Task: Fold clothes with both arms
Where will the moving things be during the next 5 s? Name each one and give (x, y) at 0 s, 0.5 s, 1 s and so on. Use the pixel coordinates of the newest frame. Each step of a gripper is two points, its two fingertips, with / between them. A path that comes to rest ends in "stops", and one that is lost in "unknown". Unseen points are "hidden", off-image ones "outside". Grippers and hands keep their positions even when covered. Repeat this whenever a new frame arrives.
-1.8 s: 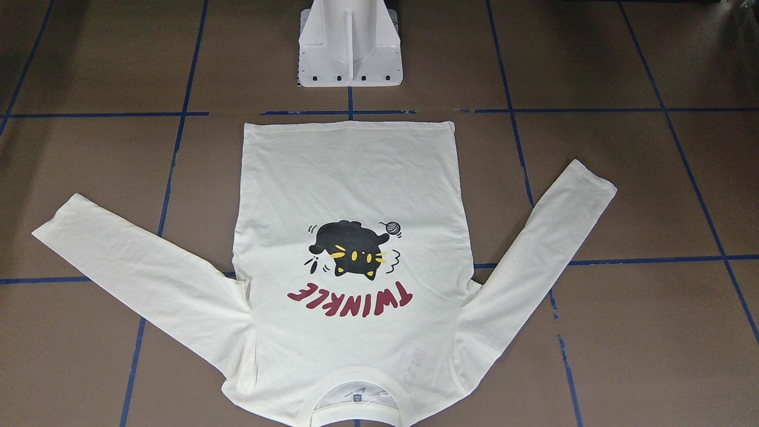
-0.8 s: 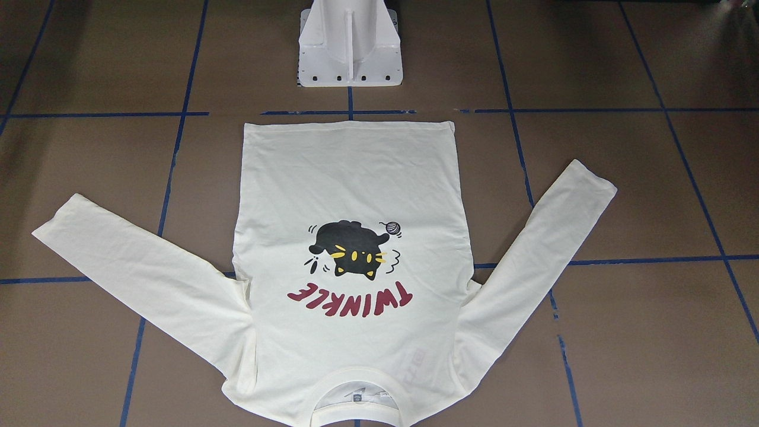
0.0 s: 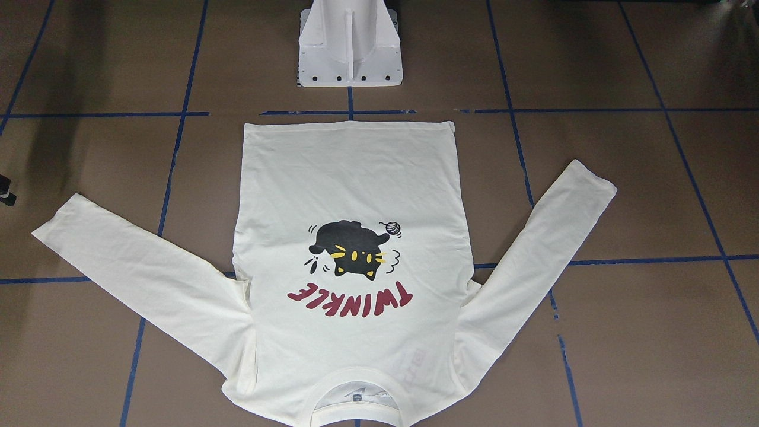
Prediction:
white long-sleeved shirt: (349, 274) (349, 274) (349, 274) (348, 274) (348, 274) (348, 274) (354, 275) (359, 276) (364, 276) (367, 276) (371, 275)
robot's right gripper: (10, 203)/outside (52, 210)/(7, 216) (75, 210)/(32, 216) (82, 209)/(41, 215) (78, 212)/(53, 216) (72, 215)/(71, 215) (86, 223)/(85, 223) (158, 252)/(156, 252) (271, 255)/(270, 256) (368, 200)/(367, 201) (401, 193)/(400, 194)

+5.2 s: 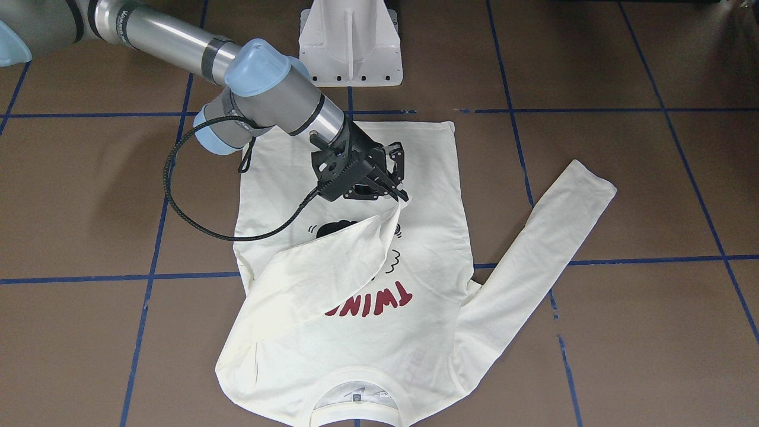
robot's left gripper: outside outside outside (733, 232)/(688, 229) (645, 190)/(610, 197) (619, 180)/(588, 191) (621, 176)/(591, 189) (608, 178)/(588, 189) (593, 182)/(589, 185) (569, 179)/(569, 179) (541, 216)/(541, 216)
robot's right gripper: (409, 199)/(408, 200) (447, 180)/(426, 193) (444, 190)/(403, 206) (371, 228)/(322, 232) (249, 271)/(195, 272) (174, 285)/(119, 291) (163, 286)/(111, 293) (164, 285)/(112, 293) (163, 285)/(110, 293) (156, 284)/(103, 292) (91, 265)/(38, 269)

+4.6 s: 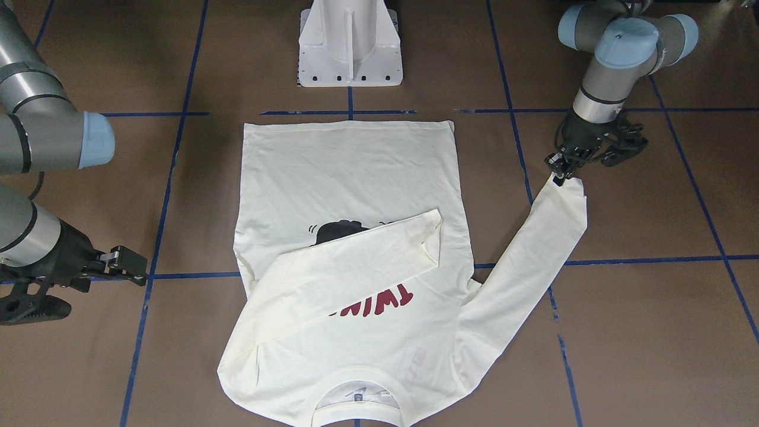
white long-sleeved shirt: (371, 276) (364, 276) (357, 276) (352, 276) stops
robot's left gripper: (559, 185)/(559, 185) (523, 231)/(523, 231) (393, 254)/(392, 254) (288, 241)/(288, 241) (248, 232)/(234, 232) (282, 238)/(233, 233) (360, 254)/(315, 247) (455, 228)/(410, 215) (491, 216)/(447, 204) stops
robot's right gripper: (145, 281)/(92, 288) (65, 259)/(12, 263) (21, 249)/outside (17, 251)/outside (17, 252)/outside (31, 248)/outside (104, 212)/(58, 210) (204, 168)/(163, 165) (260, 132)/(224, 129) (263, 126)/(227, 123) (262, 127)/(228, 125)

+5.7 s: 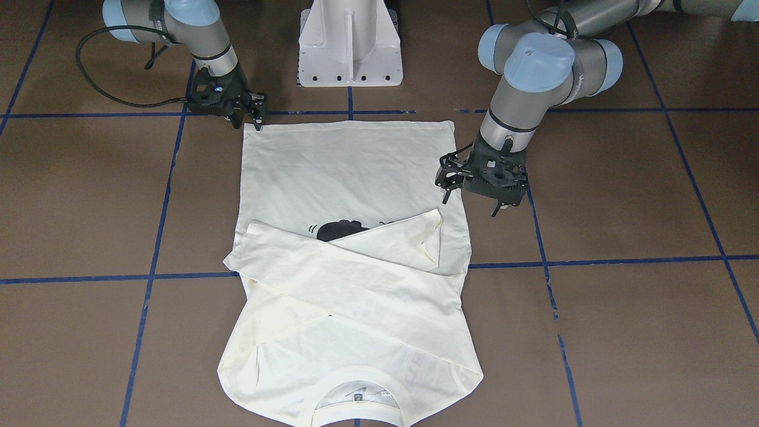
white long-sleeved shirt: (350, 276) (350, 276) (350, 276) (350, 276) (350, 276) (350, 276) (351, 275) (353, 273) (352, 264) (351, 249) (349, 234)
robot's left gripper: (489, 216)/(445, 203) (488, 216)/(444, 203) (487, 216)/(443, 203) (482, 201)/(440, 193) (464, 142)/(428, 141) (454, 127)/(425, 131) (457, 128)/(432, 132) (453, 128)/(437, 130) (444, 125)/(443, 125) (440, 109)/(438, 109) (429, 73)/(428, 73)
robot's right gripper: (261, 128)/(236, 126) (257, 129)/(240, 128) (250, 130)/(247, 129) (253, 124)/(252, 124) (254, 121)/(254, 121) (256, 121)/(256, 121) (257, 121)/(257, 121) (257, 121)/(257, 121) (256, 121)/(256, 121) (242, 107)/(241, 107) (234, 65)/(233, 65)

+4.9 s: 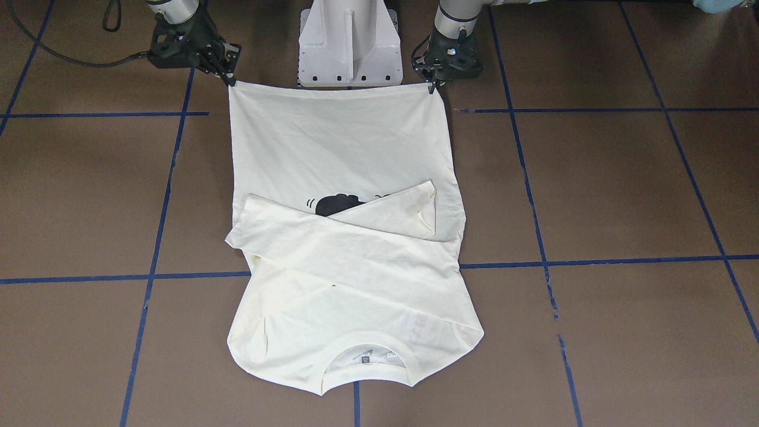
white long-sleeved shirt: (350, 237) (346, 220) (342, 203) (343, 231) (344, 253) stops
robot's left gripper: (430, 81)/(428, 81) (423, 49)/(422, 49) (434, 91)/(433, 91) (455, 192)/(454, 192) (469, 265)/(467, 265) (476, 281)/(475, 281) (469, 281)/(468, 281) (485, 281)/(454, 280) (488, 273)/(442, 270) (486, 264)/(439, 261) (485, 263)/(438, 260)
robot's right gripper: (233, 72)/(233, 72) (238, 54)/(238, 54) (232, 111)/(231, 111) (210, 230)/(209, 230) (214, 295)/(213, 294) (210, 302)/(209, 302) (217, 299)/(216, 299) (229, 299)/(200, 293) (237, 244)/(195, 238) (251, 209)/(211, 204) (247, 209)/(218, 206)

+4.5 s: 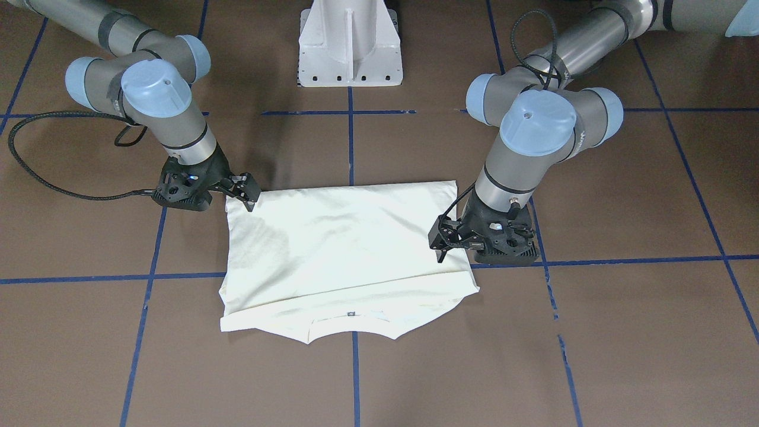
white long-sleeved shirt: (345, 255) (345, 255) (342, 252) (313, 219) (288, 190) (285, 182) (282, 177) (282, 177) (282, 177) (288, 181) (310, 196)
robot's left gripper: (486, 264)/(439, 261) (485, 263)/(438, 260) (485, 263)/(438, 260) (485, 263)/(438, 260) (484, 261)/(437, 258) (461, 241)/(417, 239) (424, 184)/(391, 189) (409, 170)/(388, 176) (392, 171)/(392, 171) (394, 176)/(393, 176) (422, 225)/(422, 225)
robot's right gripper: (251, 209)/(211, 204) (246, 210)/(218, 206) (230, 205)/(227, 205) (215, 156)/(215, 156) (231, 84)/(230, 84) (257, 74)/(234, 74) (272, 93)/(235, 96) (276, 94)/(239, 97) stops

